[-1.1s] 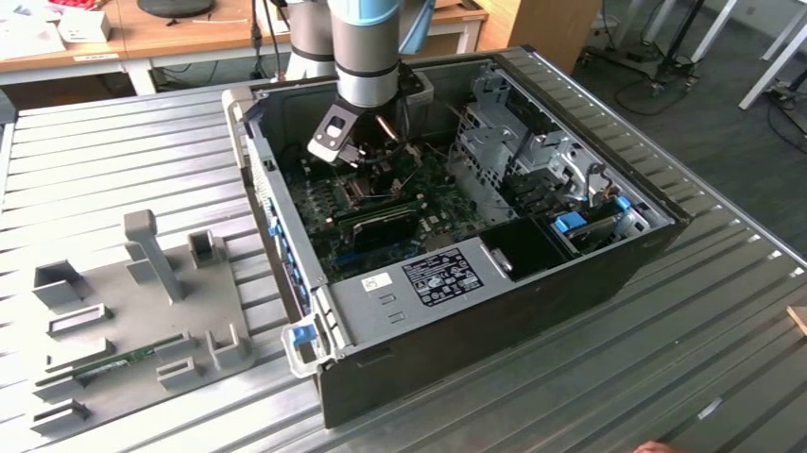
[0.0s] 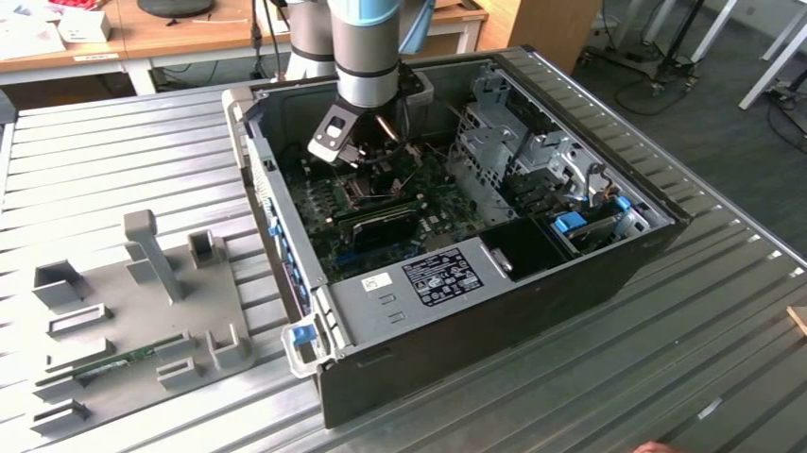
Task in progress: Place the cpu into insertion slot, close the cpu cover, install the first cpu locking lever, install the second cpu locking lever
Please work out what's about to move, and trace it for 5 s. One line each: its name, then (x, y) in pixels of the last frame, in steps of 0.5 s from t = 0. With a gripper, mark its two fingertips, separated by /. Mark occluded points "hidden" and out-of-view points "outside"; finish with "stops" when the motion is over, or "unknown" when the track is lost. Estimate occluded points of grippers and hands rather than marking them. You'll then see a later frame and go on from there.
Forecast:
gripper: (378, 196)/(367, 178) (379, 197)/(366, 176) (379, 197)/(366, 176) (379, 195)/(366, 174) (379, 191)/(367, 170) (379, 187)/(367, 166) stops

